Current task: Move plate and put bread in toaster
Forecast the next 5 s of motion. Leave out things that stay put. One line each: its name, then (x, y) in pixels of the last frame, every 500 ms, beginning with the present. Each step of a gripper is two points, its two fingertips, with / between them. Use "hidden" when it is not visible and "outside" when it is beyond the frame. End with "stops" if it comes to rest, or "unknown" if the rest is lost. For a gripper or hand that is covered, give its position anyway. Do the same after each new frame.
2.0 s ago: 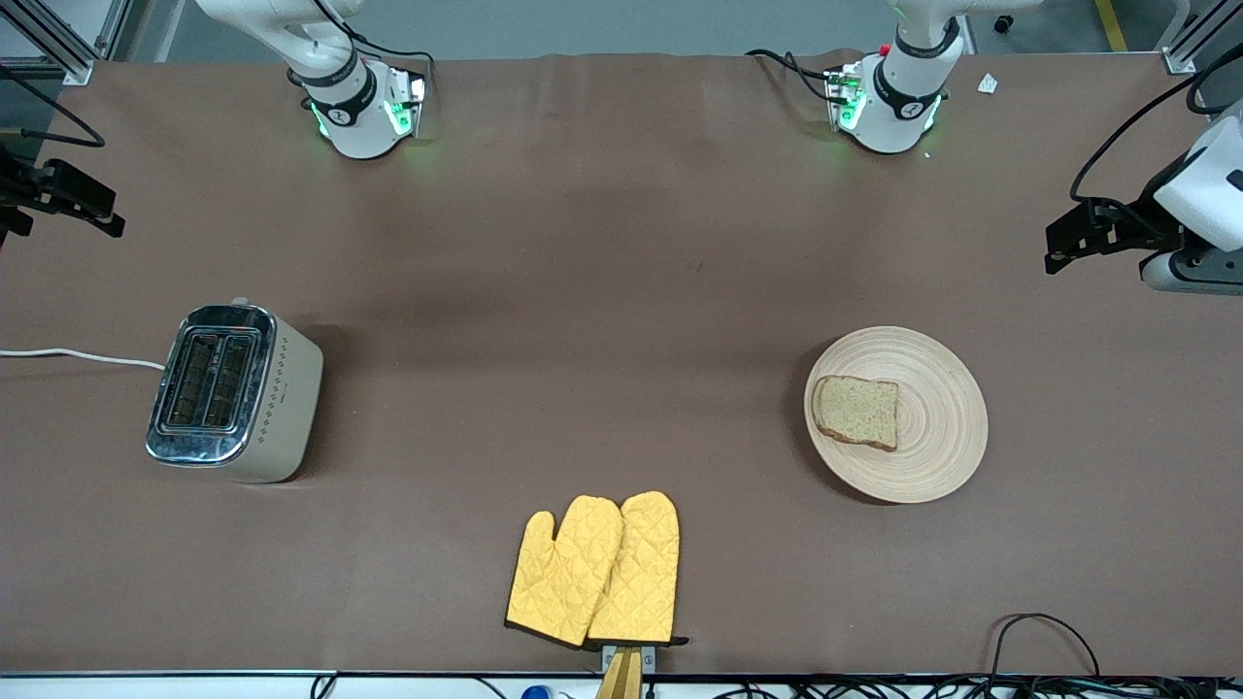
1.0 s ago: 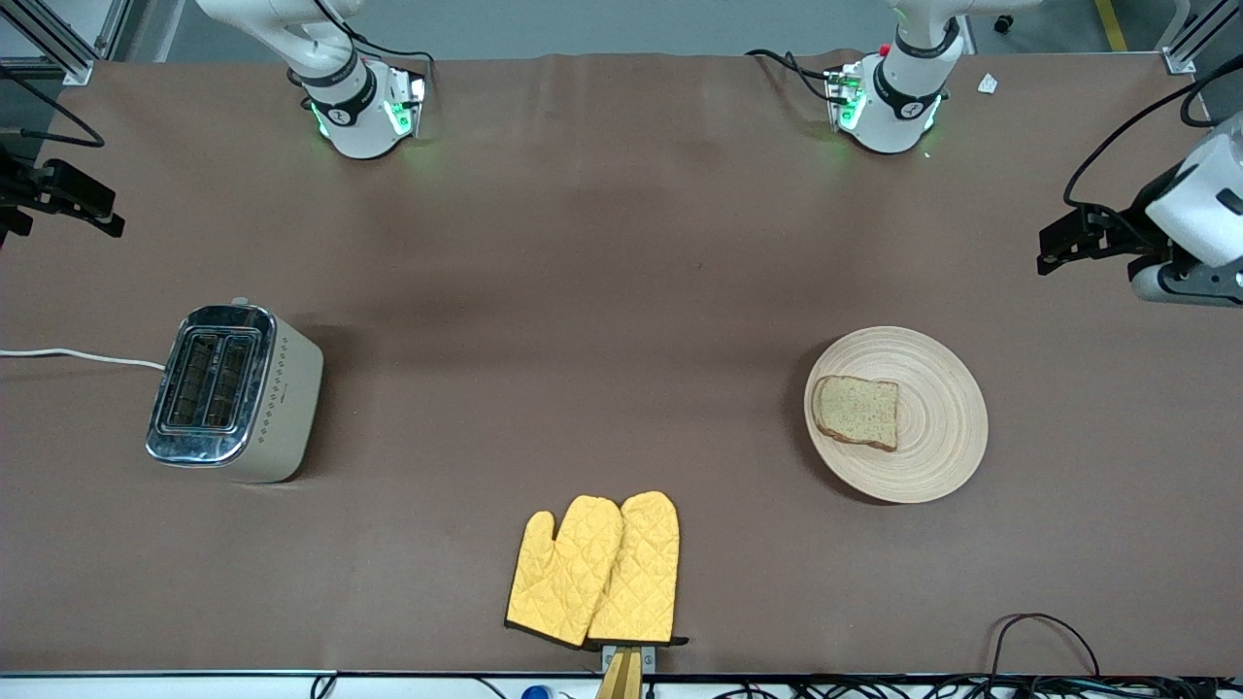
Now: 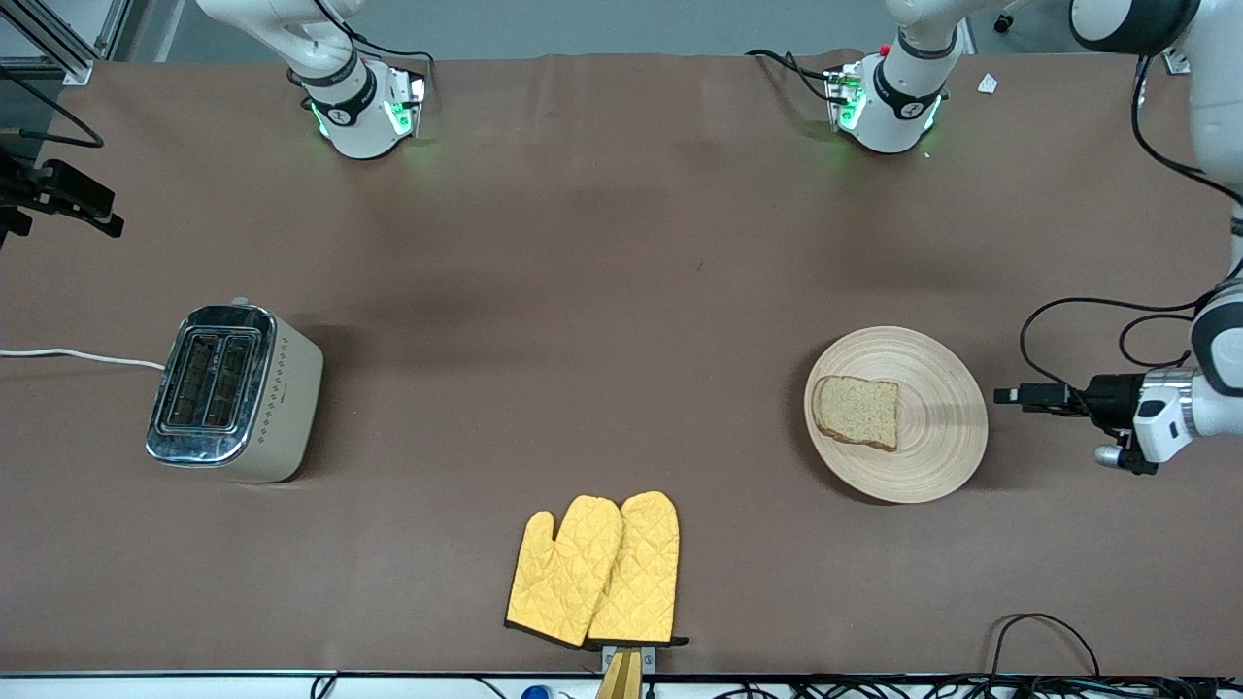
round wooden plate: (895, 414) (895, 414) (893, 414) (854, 416) (815, 419) (776, 421) (648, 418) (535, 413) (501, 402) (486, 393) (489, 396)
slice of bread: (857, 412) (857, 412) (855, 412) (815, 414) (776, 416) (737, 417) (611, 419) (499, 417) (466, 406) (453, 398) (456, 396)
robot's left gripper: (996, 397)/(1022, 405) (970, 406)/(990, 411) (961, 409)/(976, 413) (964, 417)/(967, 418) (943, 423)/(945, 425) (857, 428)/(859, 429) (721, 423)/(724, 424) (603, 404)/(606, 404) (567, 386)/(570, 387) (553, 379)/(562, 380) (569, 398)/(603, 405)
robot's right gripper: (32, 229)/(118, 230) (32, 229)/(118, 230) (32, 229)/(117, 230) (31, 229)/(117, 230) (31, 229)/(116, 230) (28, 234)/(114, 236) (61, 279)/(142, 280) (138, 328)/(207, 326) (238, 352)/(303, 355) (278, 366)/(339, 369) (321, 390)/(380, 392)

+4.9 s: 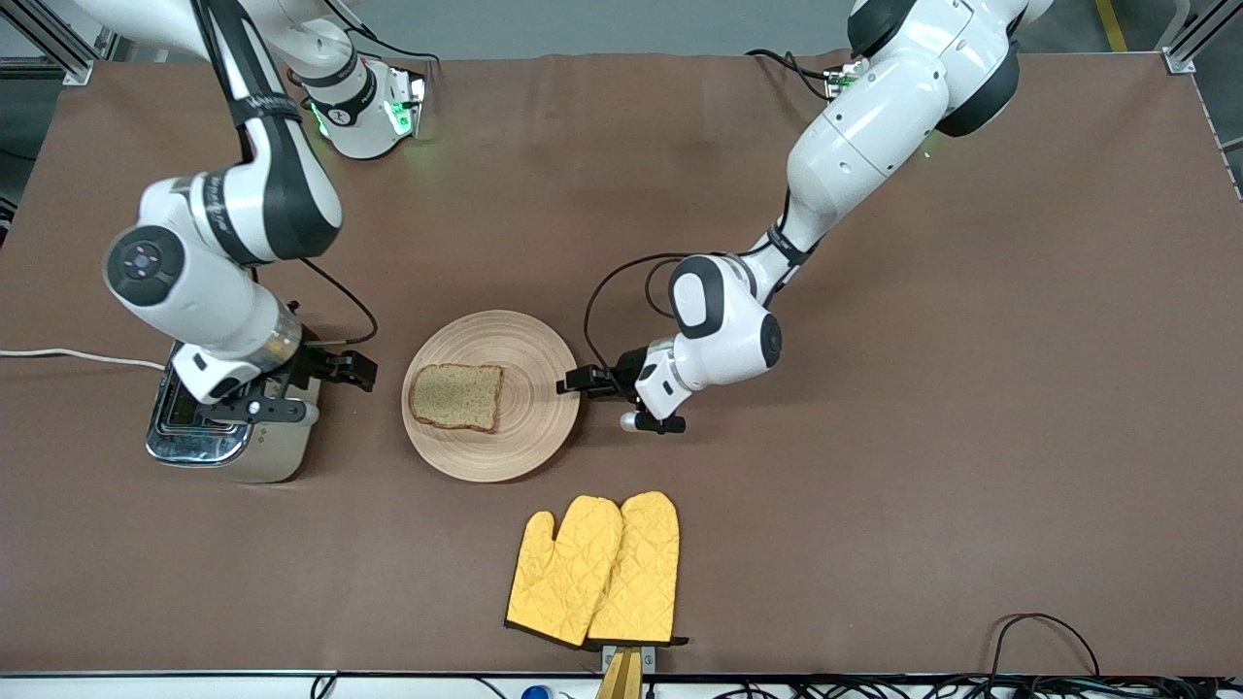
slice of bread: (456, 396) (456, 396) (456, 396) (456, 396) (456, 396) (457, 396) (458, 397) (456, 397) (430, 385) (353, 355) (293, 342)
robot's left gripper: (556, 389)/(585, 393) (654, 426)/(693, 438) (832, 422)/(884, 443) (967, 368)/(1036, 389) (1061, 337)/(1143, 352) (1076, 287)/(1170, 300) (1079, 269)/(1171, 279) (1073, 274)/(1161, 282) (1072, 278)/(1156, 284) (1064, 279)/(1146, 284) (1050, 278)/(1132, 282)
robot's right gripper: (308, 384)/(368, 386) (354, 405)/(410, 406) (377, 397)/(424, 397) (383, 391)/(425, 392) (394, 389)/(429, 391) (404, 388)/(427, 390) (415, 390)/(416, 390) (415, 391)/(416, 391) (396, 368)/(397, 368) (322, 325)/(324, 326) (210, 295)/(212, 296)

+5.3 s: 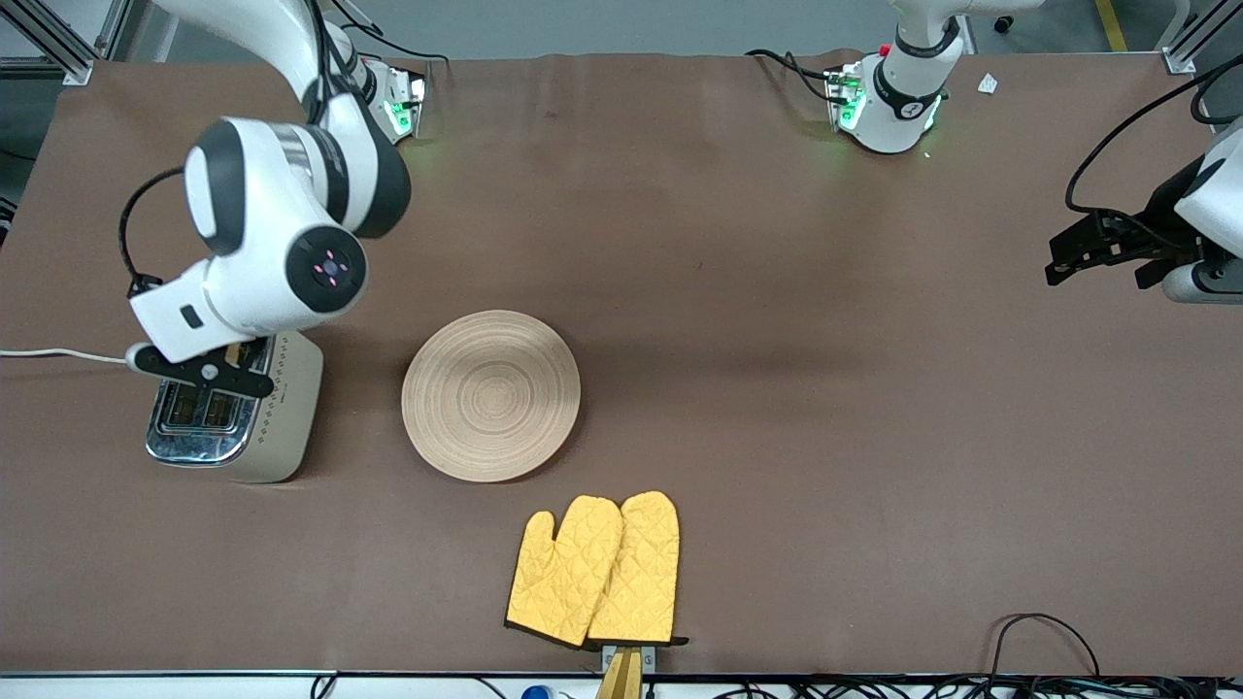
slice of bread: hidden hidden (165, 361) (174, 373) (186, 384) (200, 389) (210, 392) stops
robot's right gripper: (169, 313)/(172, 313) (157, 341)/(159, 341) (149, 345)/(150, 345) (165, 352)/(166, 353) (173, 361)/(175, 361) (189, 366)/(193, 367) (191, 362)/(228, 374) (225, 349)/(289, 372) (203, 290)/(277, 324) (83, 264)/(165, 286) (28, 247)/(115, 257)

